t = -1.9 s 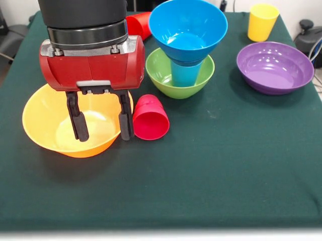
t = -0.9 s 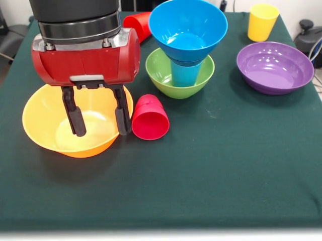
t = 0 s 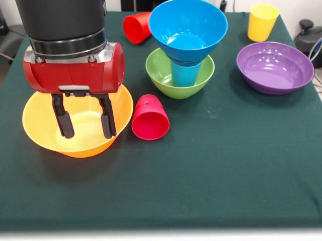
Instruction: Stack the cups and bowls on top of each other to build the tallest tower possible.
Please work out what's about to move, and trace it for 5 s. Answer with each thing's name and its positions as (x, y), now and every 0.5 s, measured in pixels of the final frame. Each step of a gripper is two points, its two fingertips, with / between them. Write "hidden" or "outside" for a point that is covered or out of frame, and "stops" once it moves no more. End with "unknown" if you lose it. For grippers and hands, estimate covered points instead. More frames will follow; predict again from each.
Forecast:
large orange bowl: (78, 117) (78, 117) (78, 117) (78, 117) (78, 117) (78, 117) (78, 117) (77, 113) (78, 113) (77, 113) (67, 114)
robot gripper: (69, 136)/(109, 137) (75, 142)/(111, 143) (77, 144)/(111, 146) (76, 144)/(110, 146) (77, 144)/(111, 146) (81, 143)/(114, 145) (81, 143)/(113, 145) (88, 148)/(118, 150) (94, 158)/(123, 158) (97, 161)/(127, 160) (102, 143)/(131, 143)

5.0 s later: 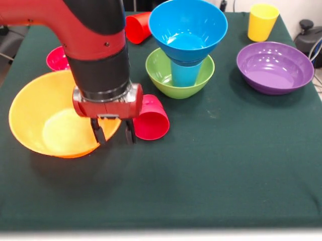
robot gripper: (102, 143)/(131, 143) (93, 110)/(123, 111) (80, 92)/(111, 94) (75, 82)/(106, 85) (83, 86)/(114, 89) (90, 93)/(120, 94) (96, 95)/(124, 97) (95, 95)/(122, 97) (95, 104)/(121, 104) (107, 116)/(133, 116) (117, 120)/(142, 120)

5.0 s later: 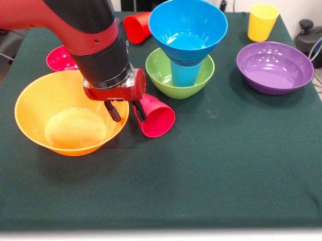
robot gripper: (117, 120)/(142, 120) (118, 120)/(143, 121) (106, 116)/(134, 117) (85, 113)/(115, 115) (74, 115)/(104, 118) (75, 120)/(104, 123) (74, 126)/(102, 130) (72, 130)/(100, 134) (71, 130)/(100, 133) (67, 127)/(96, 131) (57, 122)/(89, 126)

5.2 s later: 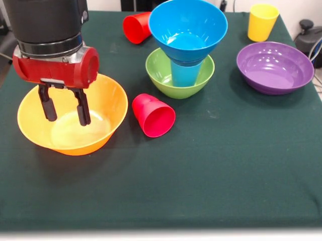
robot gripper: (52, 119)/(85, 124) (53, 118)/(86, 123) (63, 120)/(96, 124) (69, 120)/(102, 124) (76, 123)/(110, 127) (86, 129)/(120, 132) (98, 139)/(132, 143) (103, 147)/(134, 151) (103, 147)/(133, 151) (88, 138)/(119, 143) (72, 129)/(104, 136)

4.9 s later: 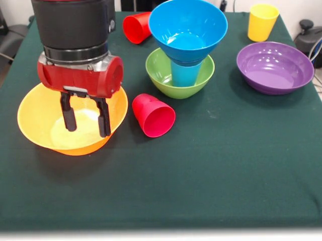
large orange bowl: (72, 113) (72, 113) (72, 113) (72, 113) (72, 113) (72, 113) (72, 113) (72, 113) (72, 113) (72, 113) (66, 117)
robot gripper: (72, 130)/(104, 136) (69, 129)/(102, 135) (70, 128)/(102, 134) (73, 127)/(103, 133) (76, 130)/(105, 136) (83, 133)/(110, 139) (88, 135)/(114, 141) (91, 134)/(116, 140) (94, 132)/(118, 138) (91, 138)/(116, 144) (85, 146)/(107, 153)

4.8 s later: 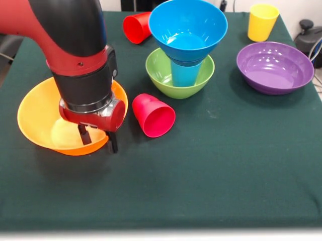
large orange bowl: (72, 113) (56, 123) (49, 128) (45, 132) (41, 138) (41, 128) (47, 109) (44, 92) (41, 74) (32, 56) (18, 35)
robot gripper: (88, 146)/(113, 152) (81, 148)/(99, 155) (78, 147)/(93, 154) (75, 146)/(86, 152) (70, 140)/(76, 144) (70, 128)/(76, 132) (79, 109)/(84, 113) (80, 92)/(85, 96) (82, 75)/(87, 79) (72, 57)/(77, 62) (56, 40)/(61, 44)

